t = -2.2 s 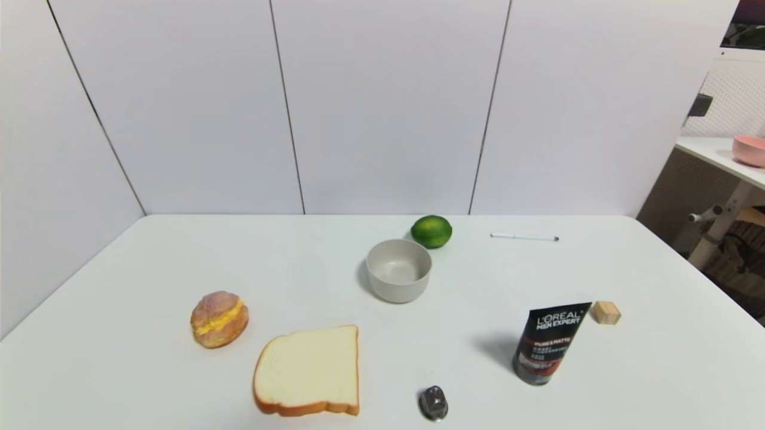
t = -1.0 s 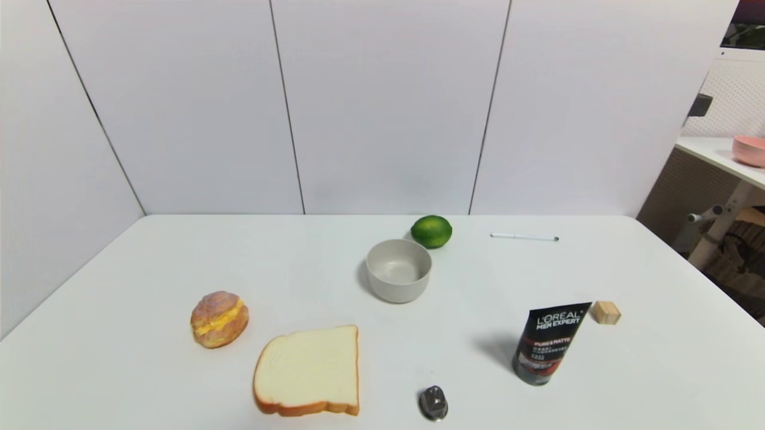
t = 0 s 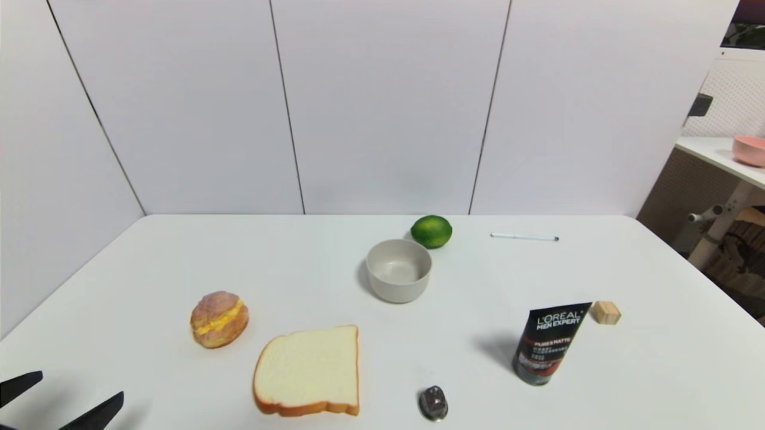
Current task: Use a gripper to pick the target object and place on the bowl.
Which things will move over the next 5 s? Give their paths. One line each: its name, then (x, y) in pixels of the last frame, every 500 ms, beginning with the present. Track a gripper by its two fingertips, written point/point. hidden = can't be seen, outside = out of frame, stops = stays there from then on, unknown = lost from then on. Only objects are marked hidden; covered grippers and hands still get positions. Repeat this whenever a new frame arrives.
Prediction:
cream puff with yellow filling: (220, 319) (220, 319) (220, 319) (220, 319) (220, 319) (220, 319) (220, 319) (219, 320) (227, 299) (235, 276) (279, 241)
robot's left gripper: (45, 374)/(119, 399) (99, 309)/(166, 327) (137, 290)/(197, 305) (163, 292)/(218, 307) (192, 300)/(242, 314) (204, 304)/(251, 318) (205, 310)/(252, 324) (210, 313)/(248, 324) (218, 314)/(239, 321) (230, 279)/(252, 287) (276, 233)/(296, 244)

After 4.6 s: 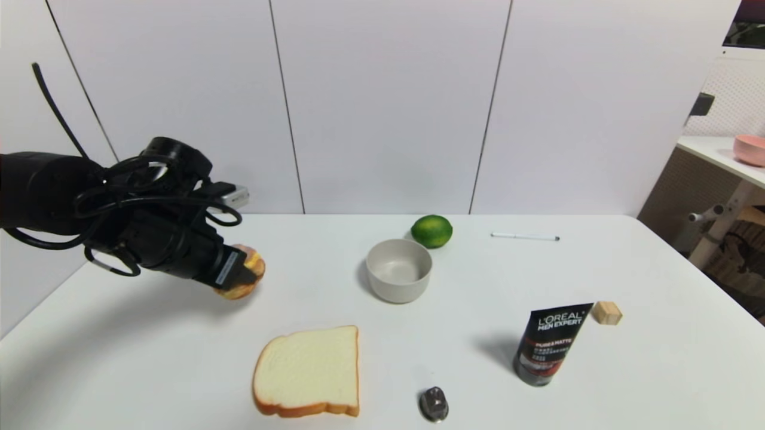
cream puff with yellow filling: (237, 271) (291, 238) (355, 223) (395, 239) (400, 251) (400, 259) stops
robot's left gripper: (237, 268)/(257, 276) (288, 227)/(308, 238) (352, 218)/(370, 231) (392, 233)/(409, 247) (398, 246)/(415, 260) (398, 253)/(414, 268) (398, 253)/(415, 268) (393, 244)/(421, 269) (390, 229)/(423, 257) (358, 200)/(396, 231) (236, 251)/(277, 295)

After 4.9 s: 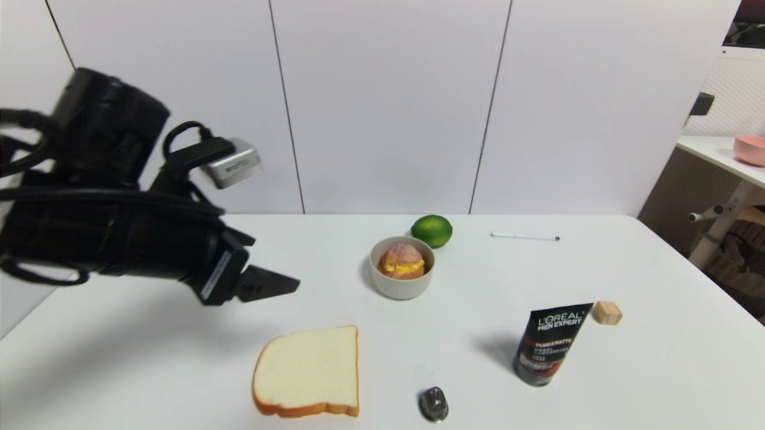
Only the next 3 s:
robot's left gripper: (256, 239)/(296, 280) (122, 308)/(174, 352) (43, 338)/(113, 376) outside/(60, 405) outside outside outside

